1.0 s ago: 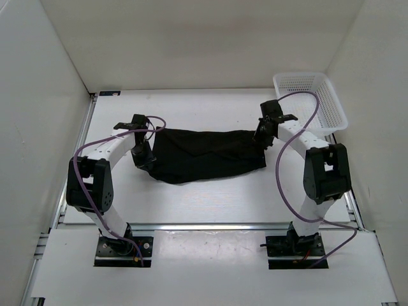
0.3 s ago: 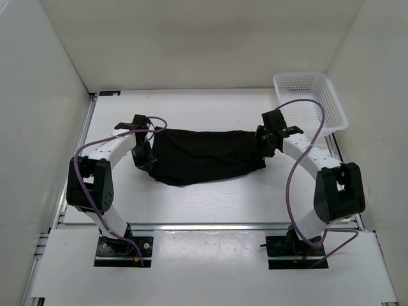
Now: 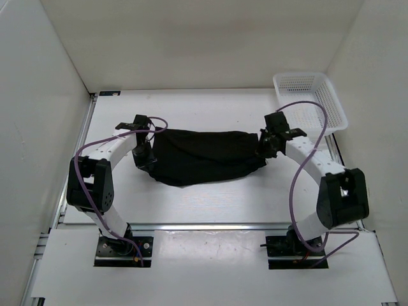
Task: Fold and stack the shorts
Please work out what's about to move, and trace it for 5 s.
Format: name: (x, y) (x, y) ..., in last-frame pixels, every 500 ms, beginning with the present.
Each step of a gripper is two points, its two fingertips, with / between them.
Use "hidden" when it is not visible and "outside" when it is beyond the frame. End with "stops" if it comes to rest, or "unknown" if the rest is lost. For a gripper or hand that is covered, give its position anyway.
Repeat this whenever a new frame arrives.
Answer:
black shorts: (203, 156) (204, 164) (205, 168) (204, 168) (207, 163) (212, 159) (204, 161) (194, 165) (195, 163) (196, 163) (198, 158)
robot's left gripper: (151, 172)/(151, 172) (150, 173)/(150, 173) (141, 169)/(159, 163) (140, 163)/(159, 157) (137, 165)/(155, 158) (153, 173)/(153, 173) (168, 172)/(168, 172) (169, 172)/(169, 172) (152, 168)/(160, 163) (180, 138)/(181, 138) (191, 148)/(191, 148)
robot's right gripper: (257, 155)/(257, 155) (268, 184)/(271, 186) (264, 169)/(282, 182) (257, 181)/(267, 196) (265, 170)/(265, 170) (264, 131)/(264, 131) (215, 133)/(215, 133) (181, 149)/(181, 149) (172, 154)/(190, 149) (218, 145)/(218, 145) (210, 161)/(210, 161)

